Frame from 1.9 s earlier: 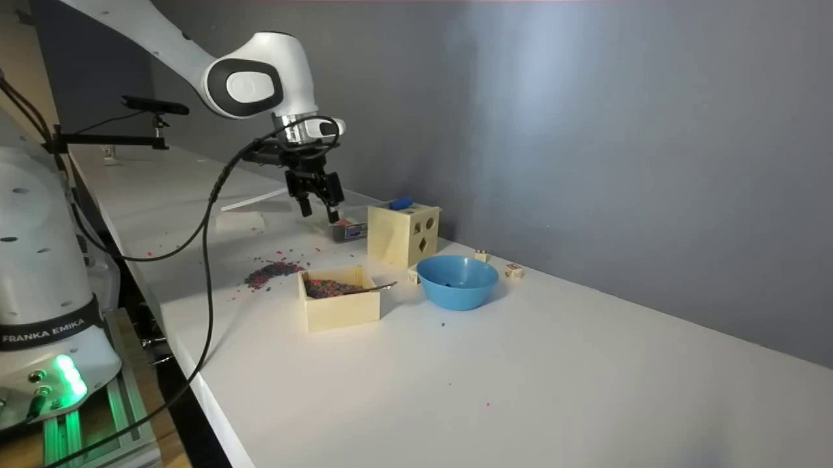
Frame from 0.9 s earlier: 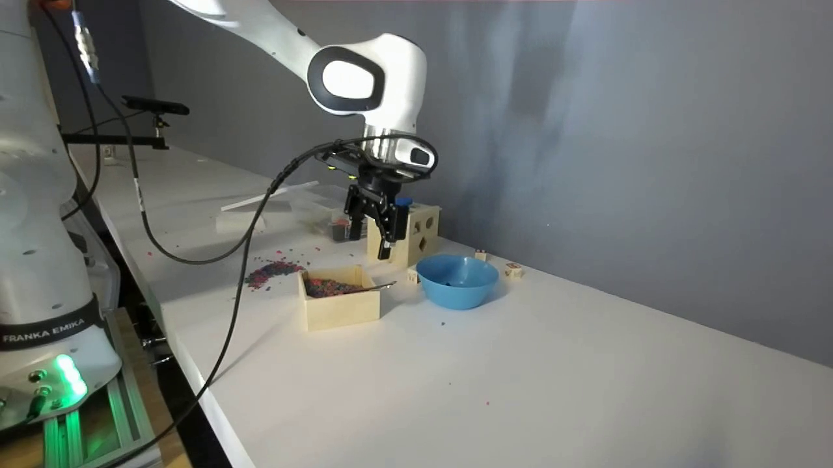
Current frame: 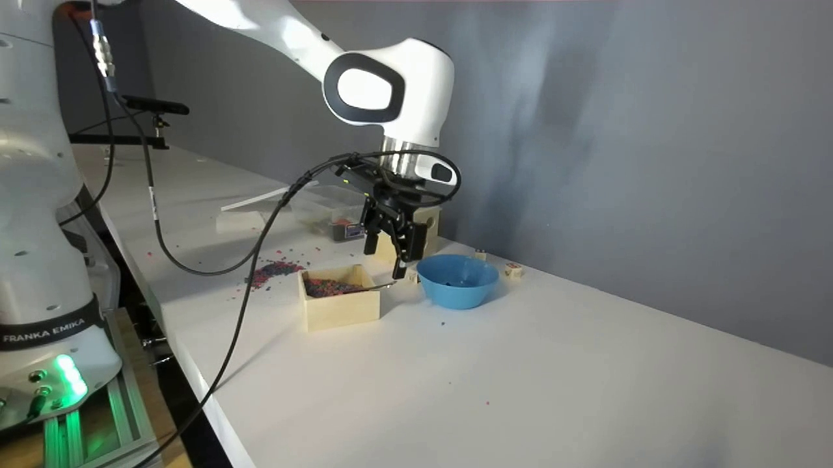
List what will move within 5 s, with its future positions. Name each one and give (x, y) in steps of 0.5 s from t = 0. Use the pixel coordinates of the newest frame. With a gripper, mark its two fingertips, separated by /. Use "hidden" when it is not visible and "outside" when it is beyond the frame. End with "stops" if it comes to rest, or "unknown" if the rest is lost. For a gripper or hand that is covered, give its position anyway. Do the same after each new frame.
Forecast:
metal spoon: (359, 291) (359, 291) (359, 291) (357, 287) (355, 273) (358, 255) (380, 244) (409, 237) (434, 240) (450, 237) (479, 243)
blue bowl: (457, 282) (457, 282) (457, 282) (457, 282) (457, 282) (457, 282) (457, 282) (457, 282) (469, 283) (480, 283) (480, 283)
gripper: (395, 278)/(369, 256) (385, 300)/(364, 270) (394, 295)/(377, 269) (394, 286)/(387, 276) (388, 256)/(386, 254) (393, 225)/(392, 224) (409, 203)/(408, 202) (431, 194)/(430, 193) (466, 214)/(466, 213) (474, 219)/(474, 218) (510, 218)/(510, 217)

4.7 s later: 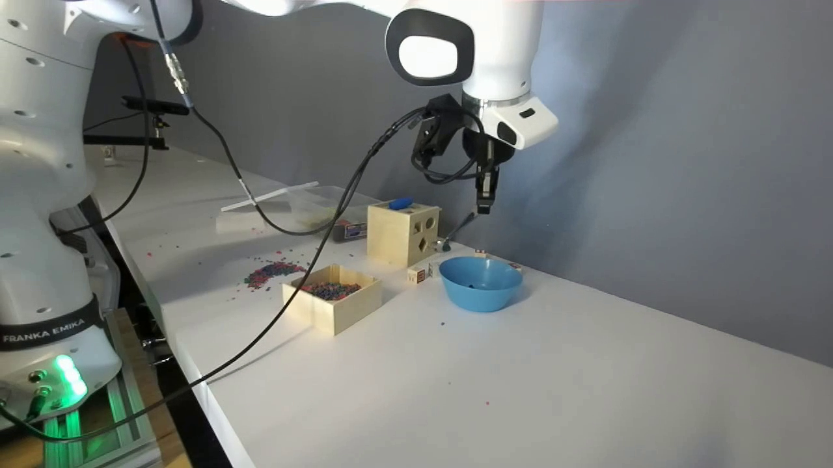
metal spoon: (456, 231) (495, 253) (488, 268) (489, 285) stops
gripper: (482, 214)/(482, 213) (522, 231)/(522, 230) (514, 248)/(514, 244) (522, 241)/(518, 222) (486, 224)/(472, 200) (409, 269)/(390, 243) (393, 278)/(371, 251) (391, 282)/(364, 257) (393, 283)/(359, 265) (387, 279)/(352, 266) (383, 284)/(349, 272)

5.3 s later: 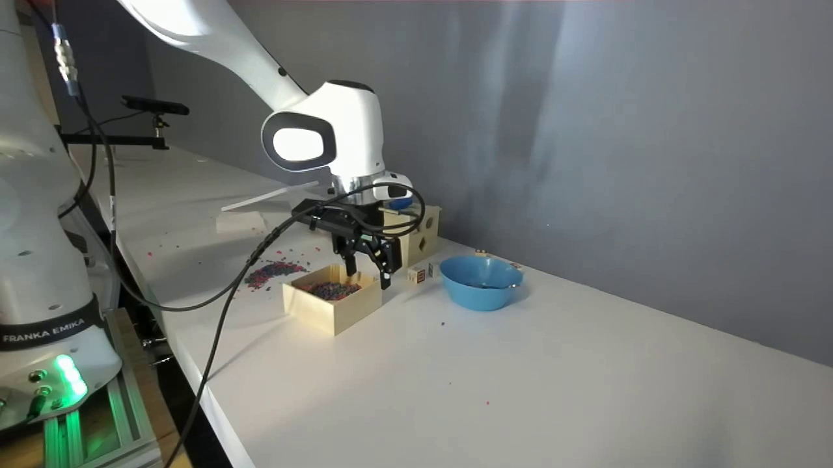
wooden box of beads: (332, 299) (333, 299) (342, 298) (349, 290) (360, 284) (360, 286) (353, 292) stops
gripper: (384, 287)/(353, 276) (385, 296)/(366, 288) (383, 295)/(378, 293) (382, 291)/(377, 289) (391, 271)/(386, 268) (387, 290)/(383, 288) (387, 291)/(376, 283) (377, 289)/(363, 271) (376, 294)/(363, 276) (379, 300)/(373, 291) (381, 294)/(380, 292)

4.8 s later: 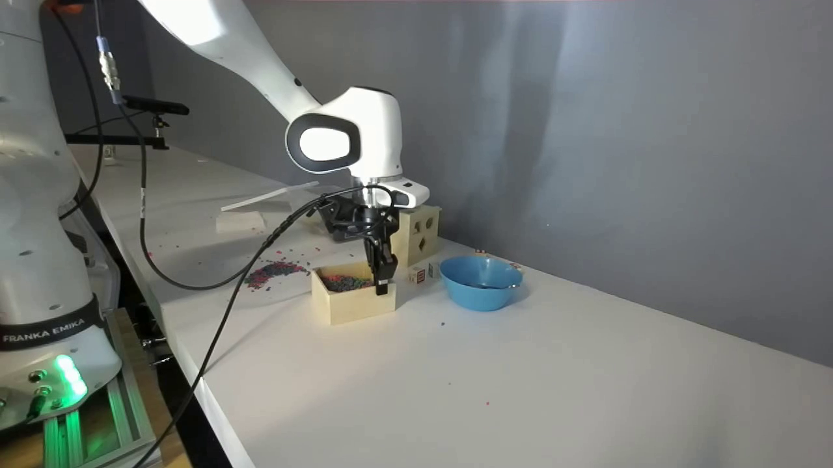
gripper: (382, 294)/(380, 292) (381, 293)/(380, 292) (374, 289)/(373, 288) (366, 286)/(365, 284) stops

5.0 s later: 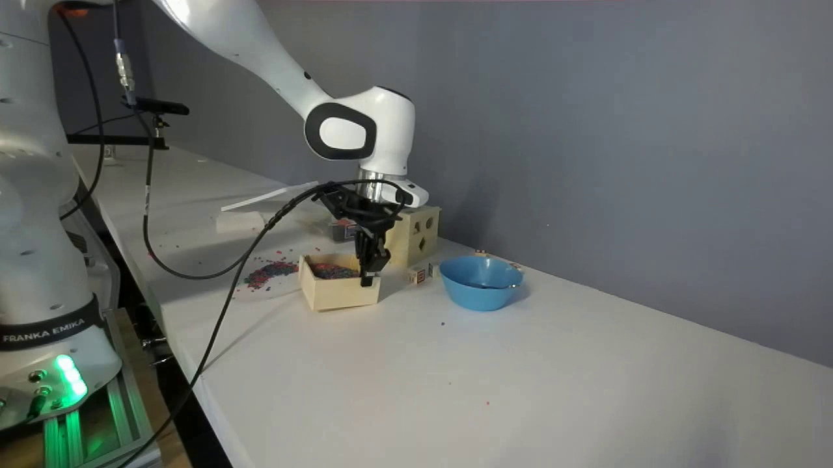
wooden box of beads: (340, 282) (340, 282) (340, 282) (352, 273) (388, 247) (431, 228) (465, 230) (497, 232) (522, 234) (528, 235) (532, 236)
gripper: (366, 286)/(365, 284) (366, 286)/(365, 284) (366, 286)/(365, 285) (368, 285)/(367, 283) (405, 248)/(404, 247) (455, 224)/(454, 223) (493, 232)/(492, 231) (533, 215)/(531, 215) (548, 221)/(546, 220) (555, 215)/(553, 215) (554, 218)/(552, 218)

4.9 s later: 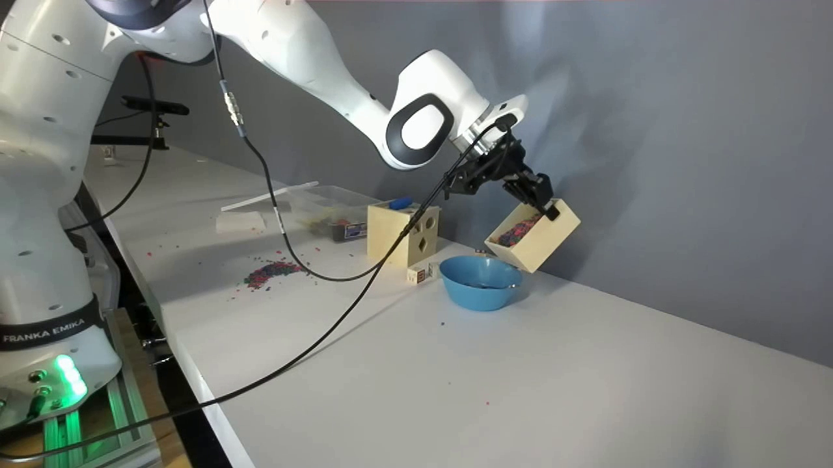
wooden box of beads: (532, 235) (530, 237) (521, 231) (517, 230) (509, 245) (501, 245) (500, 239) (501, 239) (503, 241) (508, 248) (511, 237)
gripper: (554, 216)/(552, 216) (551, 217)/(549, 217) (539, 209)/(537, 209) (533, 208)/(531, 208) (524, 223)/(522, 224) (516, 231)/(514, 231) (514, 220)/(512, 220) (516, 219)/(514, 219) (516, 219)/(514, 219) (516, 234)/(515, 234) (522, 217)/(520, 217)

